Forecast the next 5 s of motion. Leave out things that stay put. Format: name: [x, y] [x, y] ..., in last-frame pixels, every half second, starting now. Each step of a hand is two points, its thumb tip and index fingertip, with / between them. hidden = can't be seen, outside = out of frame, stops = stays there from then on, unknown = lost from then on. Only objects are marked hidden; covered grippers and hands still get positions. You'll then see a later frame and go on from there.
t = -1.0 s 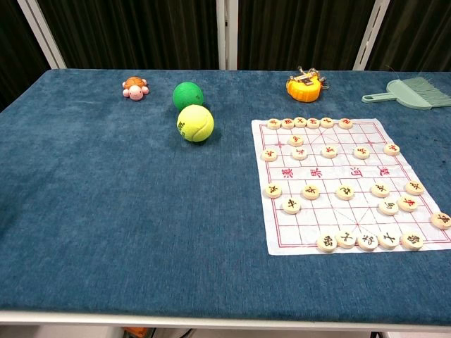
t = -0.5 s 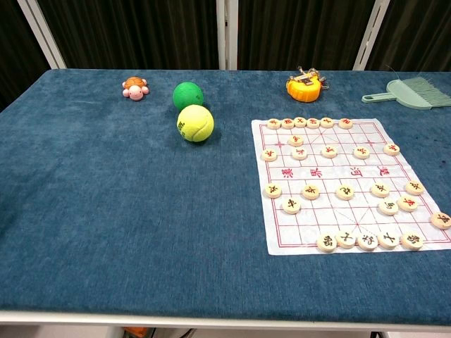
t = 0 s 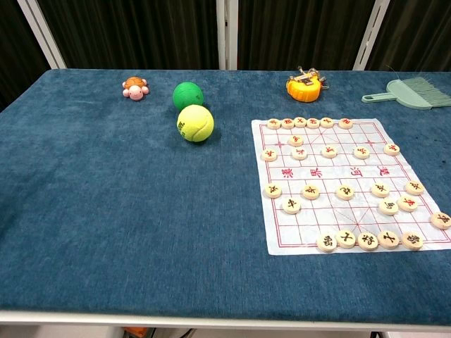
round wooden chess piece with black character: [291, 205] [291, 205] [291, 205] [289, 201] [295, 205] [296, 200] [297, 172] [293, 122] [280, 114] [274, 117] [276, 118]
silver and black robot hand: outside [342, 204]/[296, 148] [319, 221]/[291, 190] [303, 220]/[280, 198] [302, 218]/[283, 198] [300, 209]/[287, 194] [301, 181]/[288, 166] [295, 130]/[284, 118] [281, 122]/[272, 110] [275, 124]/[266, 110] [289, 114]/[277, 91]

